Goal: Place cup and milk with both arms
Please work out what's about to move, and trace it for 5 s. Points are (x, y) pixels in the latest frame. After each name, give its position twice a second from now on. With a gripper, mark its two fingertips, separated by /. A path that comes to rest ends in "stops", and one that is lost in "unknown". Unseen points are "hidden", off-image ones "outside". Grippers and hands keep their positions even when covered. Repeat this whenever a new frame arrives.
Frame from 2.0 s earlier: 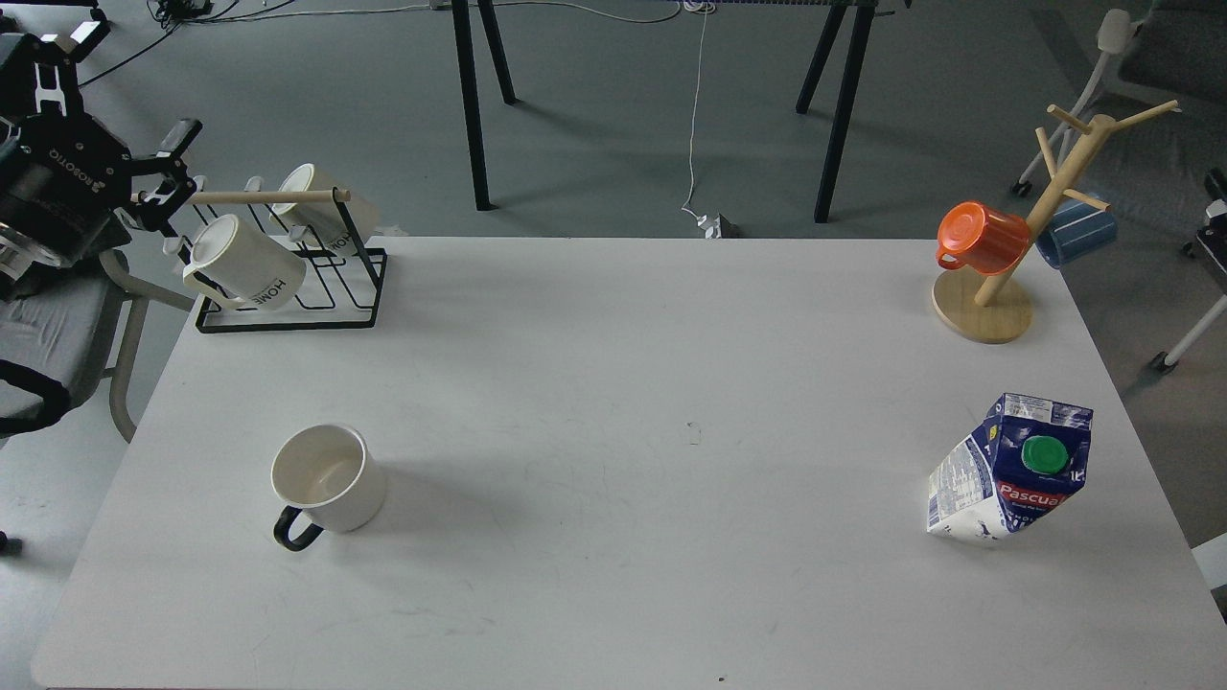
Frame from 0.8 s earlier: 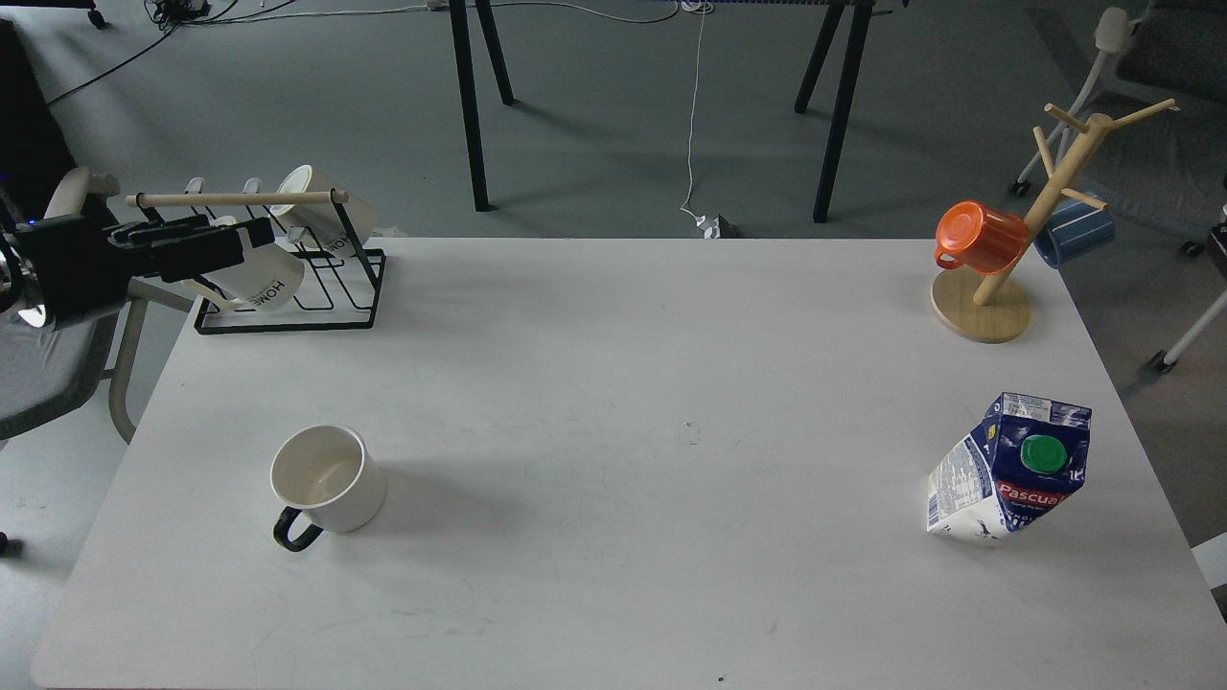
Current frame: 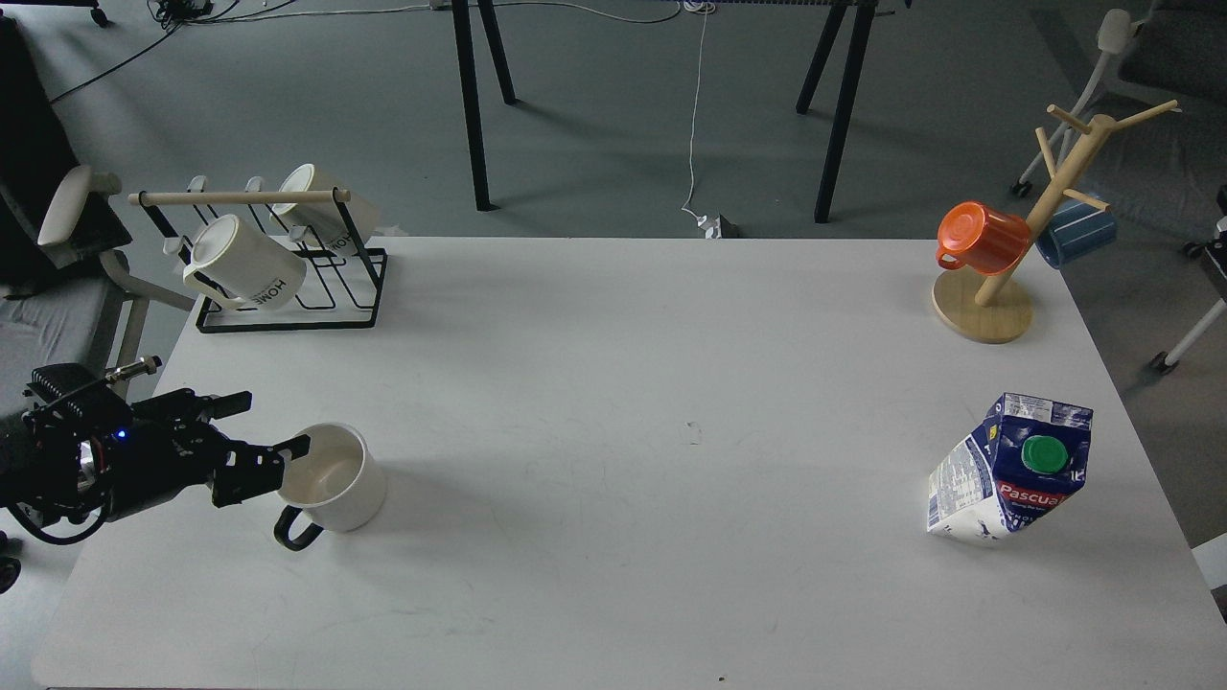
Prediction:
white mug with black handle: (328, 483) (328, 483) (332, 489) (359, 447) (454, 433) (543, 444) (569, 467) (592, 476) stops
robot's left gripper: (300, 438)/(244, 400) (320, 456)/(267, 421) (309, 460)/(305, 457) (326, 429)/(325, 428) (415, 380)/(413, 378) (544, 408)/(542, 406) (568, 429)/(563, 425) (579, 452)/(559, 434) (565, 421)/(528, 403) (445, 165)/(451, 224) (415, 163)/(440, 230)
robot's right gripper: outside/(1225, 188) outside outside outside outside outside outside outside outside outside outside

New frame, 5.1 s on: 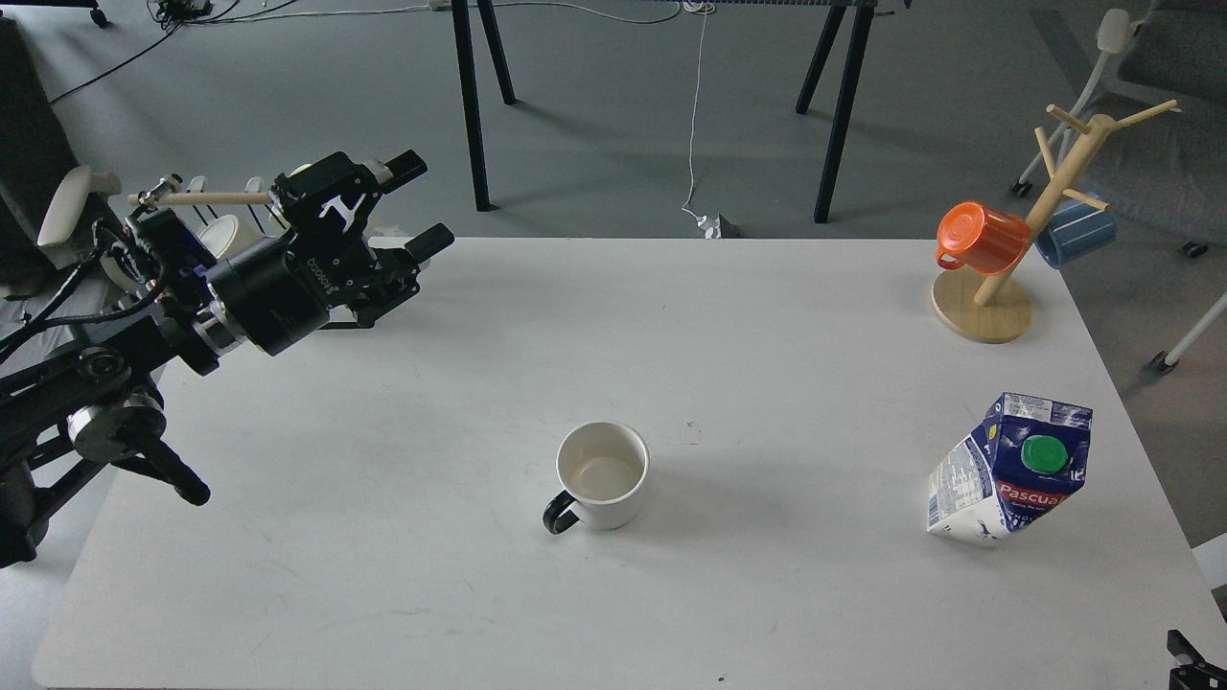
blue and white milk carton: (1008, 470) (1008, 470) (1007, 469) (999, 466) (951, 446) (853, 375) (771, 403) (744, 439) stops
robot's left gripper: (425, 168)/(449, 235) (470, 221)/(486, 282) (468, 229)/(484, 289) (468, 232)/(484, 293) (461, 234)/(476, 294) stops
robot's right gripper: outside/(1187, 636) (1124, 588)/(1035, 603) (1057, 507)/(973, 524) (1022, 461)/(958, 472) (971, 438)/(950, 443) (878, 353)/(857, 361) (784, 390)/(763, 400) (759, 422)/(736, 433) (784, 421)/(709, 462) (803, 410)/(725, 450) (826, 441)/(747, 481)

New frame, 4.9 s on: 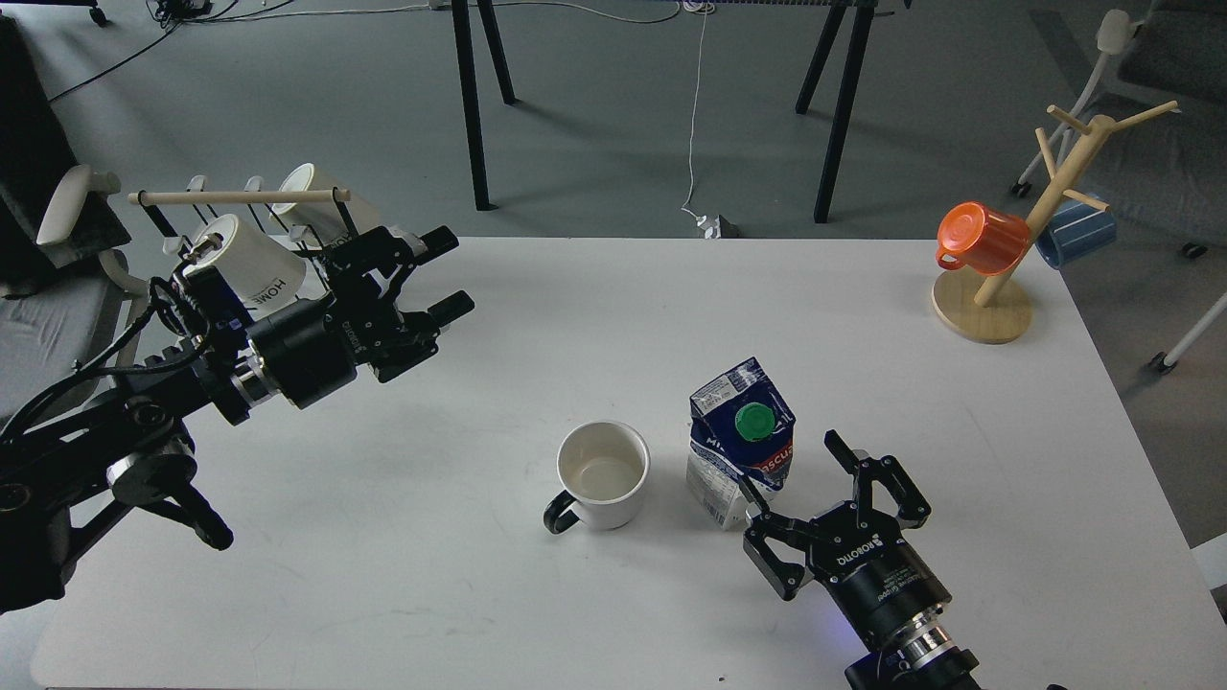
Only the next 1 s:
robot's right gripper: (821, 435)/(742, 476) (872, 481)/(791, 525) (1223, 383)/(1106, 423)

